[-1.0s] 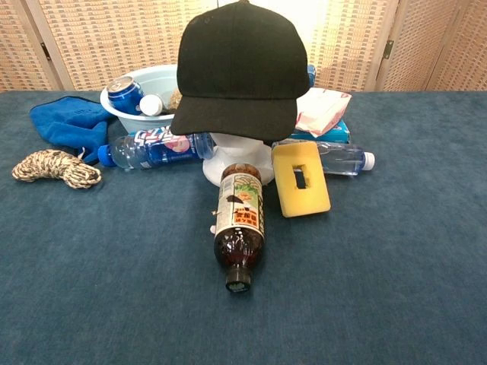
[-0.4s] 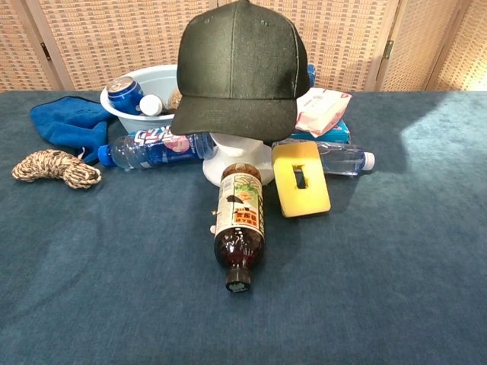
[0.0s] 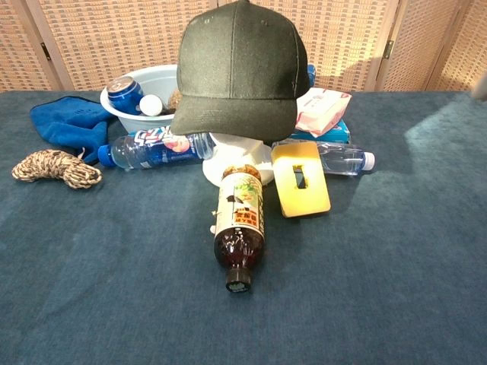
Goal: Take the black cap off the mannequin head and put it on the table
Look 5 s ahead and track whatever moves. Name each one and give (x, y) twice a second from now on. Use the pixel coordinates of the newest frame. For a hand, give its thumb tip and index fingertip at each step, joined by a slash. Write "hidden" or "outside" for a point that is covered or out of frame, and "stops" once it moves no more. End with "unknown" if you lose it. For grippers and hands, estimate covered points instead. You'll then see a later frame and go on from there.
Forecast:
black baseball cap: (240, 73) (240, 73) (240, 73) (240, 73) (240, 73) (235, 64) (234, 54) (231, 46) (218, 46) (196, 36) (207, 4)
five-fingered robot hand: (485, 151)/(476, 97) (392, 146)/(353, 90) (319, 157)/(269, 96) (272, 158)/(221, 101) (257, 160)/(208, 106) (232, 129)/(210, 104) (221, 98)/(209, 84) (205, 55)/(196, 44) (189, 8)/(184, 3) outside outside

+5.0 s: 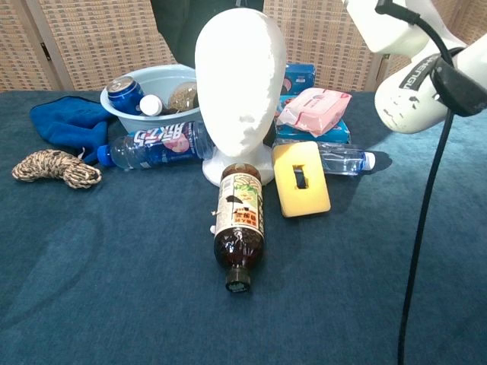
black baseball cap: (207, 4) (259, 0) (355, 8) (395, 39) (406, 78) (407, 96) (418, 115) (415, 132) (400, 138) stops
five-fingered robot hand: outside outside outside (450, 0)/(446, 0) (447, 21)/(443, 16) (456, 79)/(451, 60) (458, 149)/(454, 100) (430, 191)/(416, 127) (399, 202)/(380, 126) (409, 195)/(387, 107) (482, 144)/(457, 57)

